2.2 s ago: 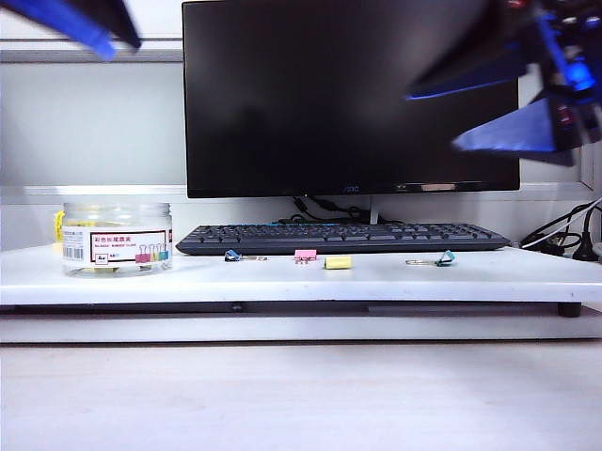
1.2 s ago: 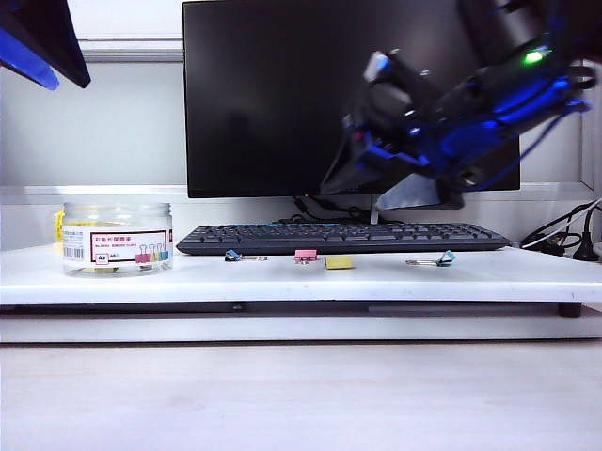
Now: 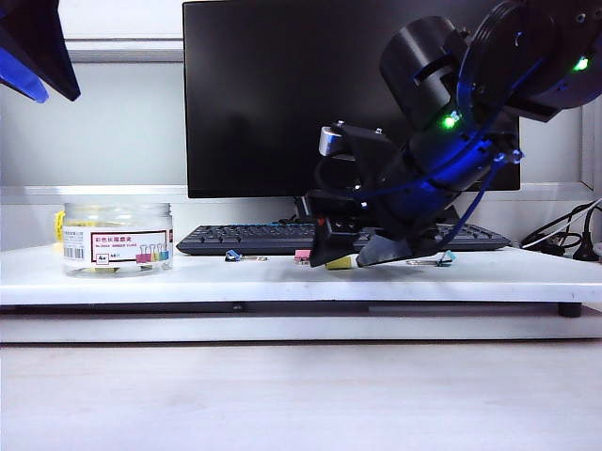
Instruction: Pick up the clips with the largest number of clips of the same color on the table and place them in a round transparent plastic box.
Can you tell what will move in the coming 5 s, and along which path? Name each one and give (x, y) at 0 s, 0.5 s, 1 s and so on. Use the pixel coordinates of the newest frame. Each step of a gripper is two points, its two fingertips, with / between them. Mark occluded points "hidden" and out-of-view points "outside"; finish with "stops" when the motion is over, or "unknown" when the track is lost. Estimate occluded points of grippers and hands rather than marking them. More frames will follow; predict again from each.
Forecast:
yellow binder clip: (338, 262) (328, 263) (323, 263) (321, 263) (315, 263) (297, 256) (234, 179) (173, 127) (147, 129) (129, 165) (119, 209)
robot's left gripper: (54, 98)/(82, 96) (54, 98)/(82, 96) (54, 98)/(82, 96) (53, 99)/(81, 97) (53, 100)/(80, 97) (53, 99)/(80, 97) (18, 93)/(47, 97) outside/(7, 92) outside/(16, 86) stops
robot's right gripper: (316, 267)/(359, 267) (324, 267)/(343, 268) (327, 268)/(338, 268) (299, 253)/(339, 259) (292, 266)/(323, 270) (291, 265)/(307, 268) (221, 171)/(235, 178) (157, 119)/(171, 130) (134, 121)/(148, 132) (111, 164)/(126, 174) (100, 175)/(129, 192)

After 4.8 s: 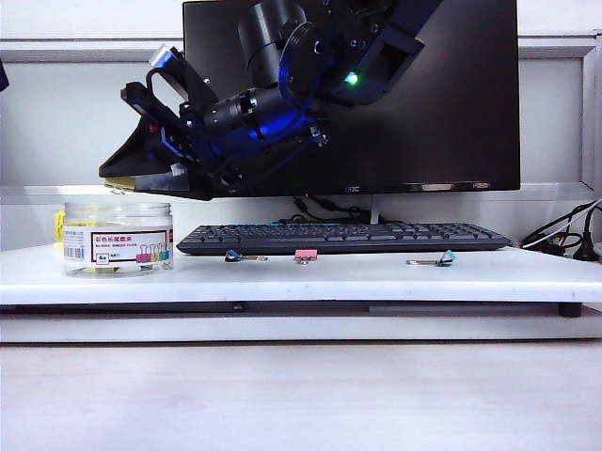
yellow binder clip: (119, 184) (119, 245) (119, 266) stops
robot's left gripper: outside/(12, 87) outside/(16, 86) outside/(24, 44) outside outside outside outside outside outside outside outside
robot's right gripper: (108, 179)/(123, 188) (104, 175)/(131, 190) (154, 83)/(176, 100) outside outside outside outside outside outside outside outside

